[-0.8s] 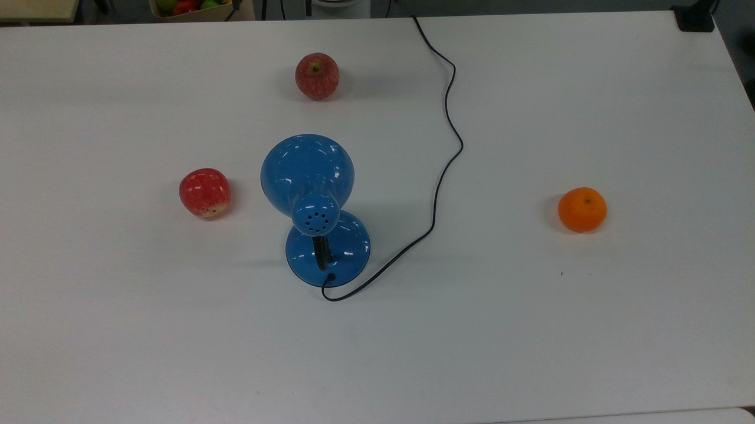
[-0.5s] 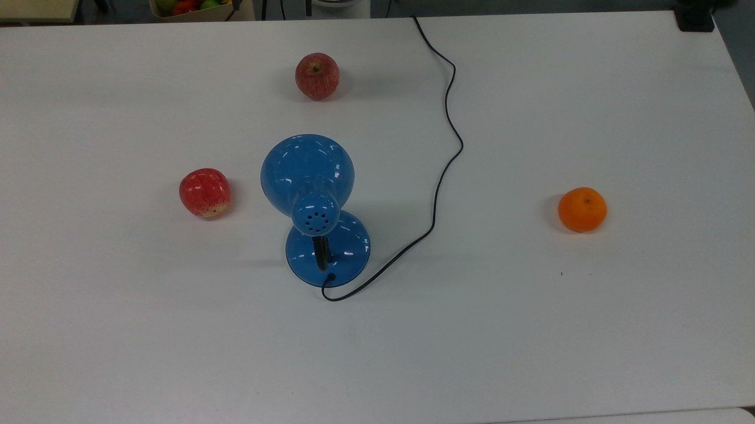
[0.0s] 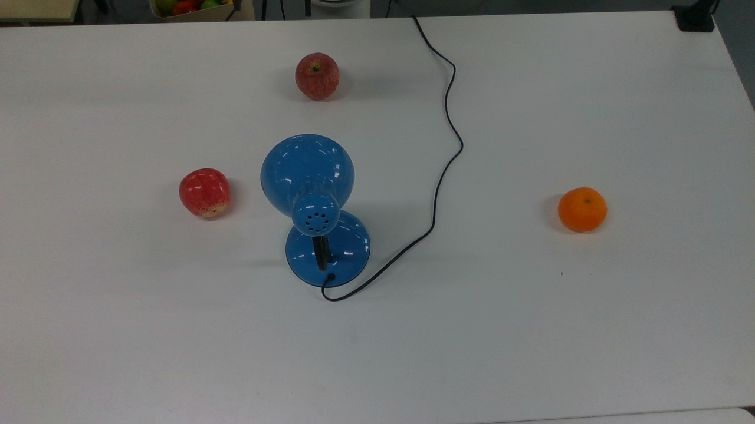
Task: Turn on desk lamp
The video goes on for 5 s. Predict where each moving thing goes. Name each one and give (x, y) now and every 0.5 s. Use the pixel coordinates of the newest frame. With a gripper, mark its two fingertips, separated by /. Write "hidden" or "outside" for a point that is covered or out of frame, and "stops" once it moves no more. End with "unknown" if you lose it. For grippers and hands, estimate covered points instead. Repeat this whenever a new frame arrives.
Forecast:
black robot gripper: outside (271, 22)/(277, 24) (275, 33)/(281, 34) (287, 85)/(292, 87) (300, 141)/(305, 141) (312, 192)/(318, 192) (321, 218)/(327, 218) (322, 226)/(328, 226) (322, 228)/(328, 228) (321, 223)/(327, 223) (311, 172)/(317, 172)

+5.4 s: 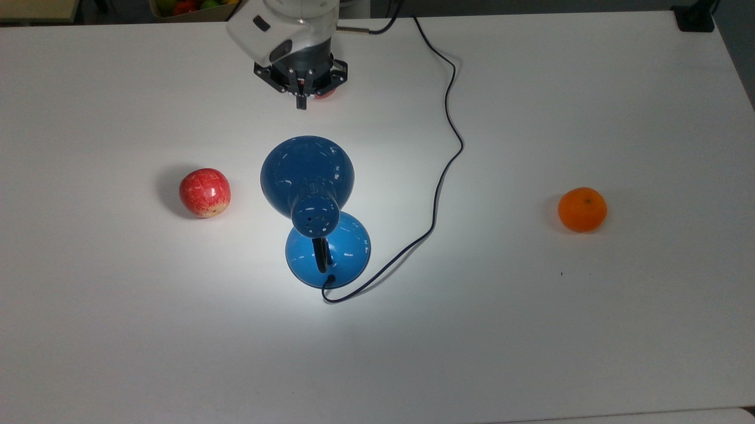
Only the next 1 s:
black robot gripper: (298, 108)/(304, 108) (279, 39)/(288, 40) (257, 17)/(302, 24)

